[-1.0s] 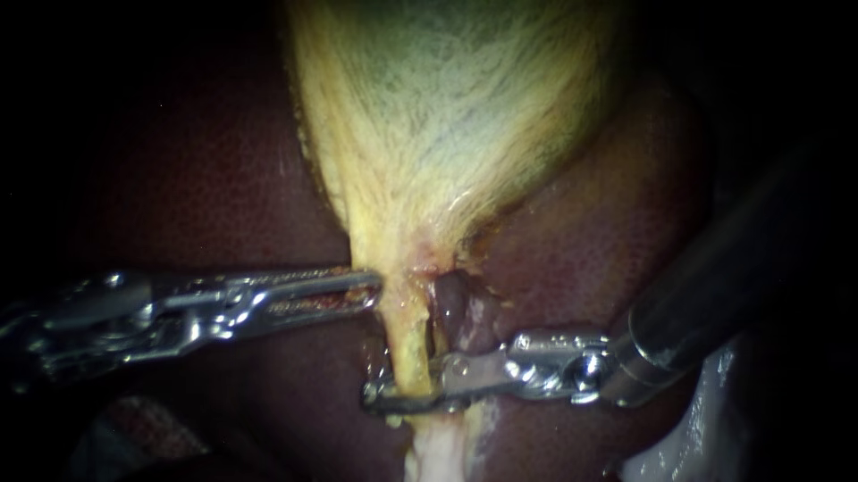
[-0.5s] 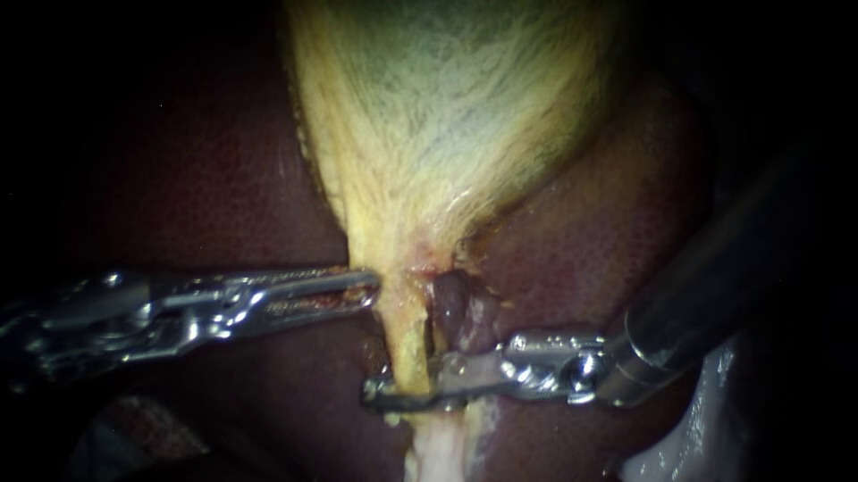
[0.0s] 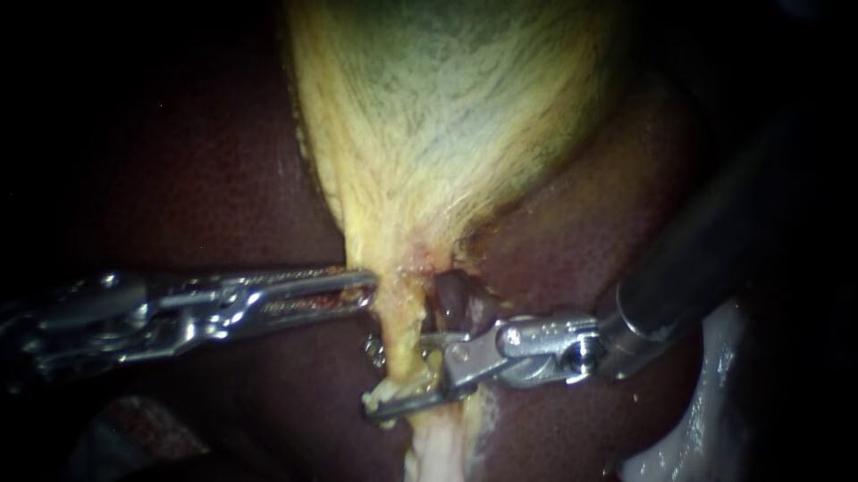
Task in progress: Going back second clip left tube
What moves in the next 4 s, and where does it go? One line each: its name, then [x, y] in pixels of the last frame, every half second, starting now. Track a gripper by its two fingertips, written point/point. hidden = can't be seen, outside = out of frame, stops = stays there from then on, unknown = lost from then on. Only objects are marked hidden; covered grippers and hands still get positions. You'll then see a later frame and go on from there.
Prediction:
white surgical clip: [399, 392] [401, 398] [404, 416] [402, 406] [406, 392] [406, 387] stops
left gripper: [377, 278]/[374, 297] [375, 278]/[373, 297] [373, 276]/[370, 295] [371, 276]/[369, 295] [370, 276]/[368, 294] [369, 276]/[367, 293] [373, 272]/[371, 289] [396, 258]/[393, 276] [414, 266]/[410, 285]
right gripper: [371, 345]/[369, 416] [371, 348]/[371, 423] [374, 371]/[379, 447] [373, 382]/[386, 457] [387, 347]/[401, 423] [447, 305]/[457, 385] [519, 269]/[523, 353] stops

